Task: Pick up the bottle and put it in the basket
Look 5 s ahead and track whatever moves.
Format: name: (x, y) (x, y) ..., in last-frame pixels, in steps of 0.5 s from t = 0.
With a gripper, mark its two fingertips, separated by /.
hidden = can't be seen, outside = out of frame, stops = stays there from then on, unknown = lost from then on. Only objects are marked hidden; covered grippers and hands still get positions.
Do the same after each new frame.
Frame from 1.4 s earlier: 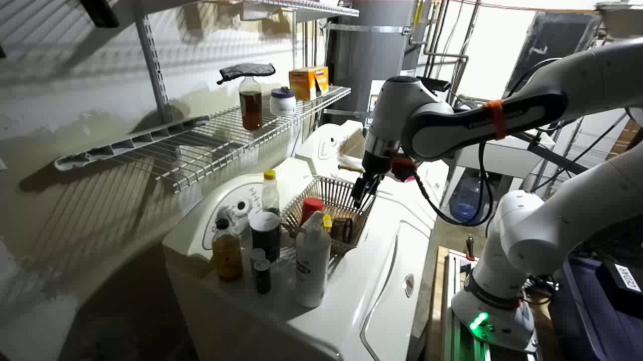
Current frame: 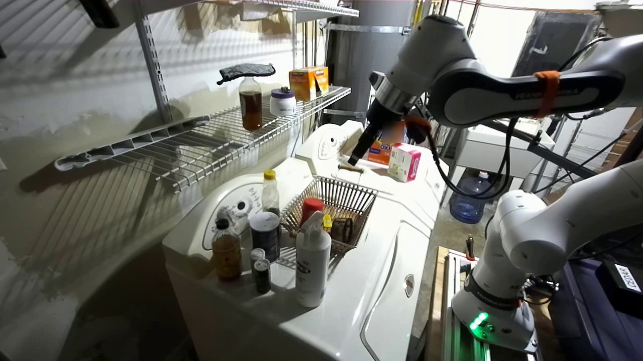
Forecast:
gripper: (361, 148)/(351, 163) (344, 110)/(333, 123) (318, 84)/(305, 96) (318, 85)/(305, 97) (302, 55)/(287, 64) (286, 48)/(270, 56) (270, 48)/(253, 56) (264, 47)/(246, 56) (258, 53)/(240, 61) (257, 60)/(239, 69) (256, 66)/(238, 75)

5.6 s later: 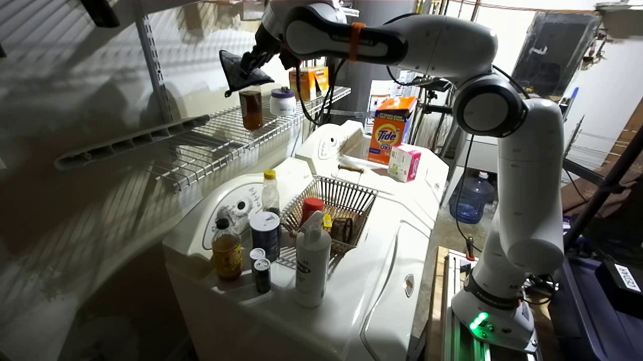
clear bottle of brown liquid: (251, 103) (251, 103) (250, 99) (258, 93) (272, 94) (289, 110) (306, 130) (321, 147) (326, 156) (329, 169) (329, 183)
dark gray pot holder: (241, 72) (241, 72) (240, 68) (247, 60) (260, 60) (279, 77) (300, 99) (317, 118) (322, 129) (325, 144) (325, 161)
gripper: (254, 72)/(244, 77) (253, 73)/(244, 77) (252, 69)/(244, 73) (257, 58)/(250, 63) (271, 57)/(265, 63) (290, 65)/(285, 71) (313, 94)/(308, 100) (325, 118)/(320, 124) (329, 123)/(324, 130) (332, 144)/(327, 149) (331, 159)/(327, 165)

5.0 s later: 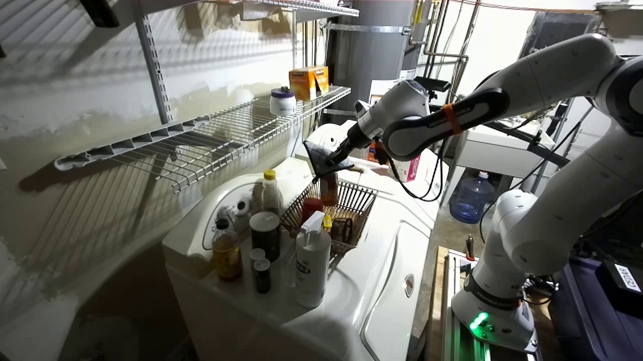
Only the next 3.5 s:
clear bottle of brown liquid: (329, 183) (329, 189) (330, 194) stops
dark gray pot holder: (325, 161) (325, 166) (326, 171) (328, 173) stops
gripper: (331, 159)/(327, 165) (331, 167)/(328, 173) (333, 170)/(330, 176) (334, 161)/(328, 174) (332, 156)/(327, 169) (336, 153)/(332, 167) (350, 150)/(347, 165) (363, 150)/(359, 163)

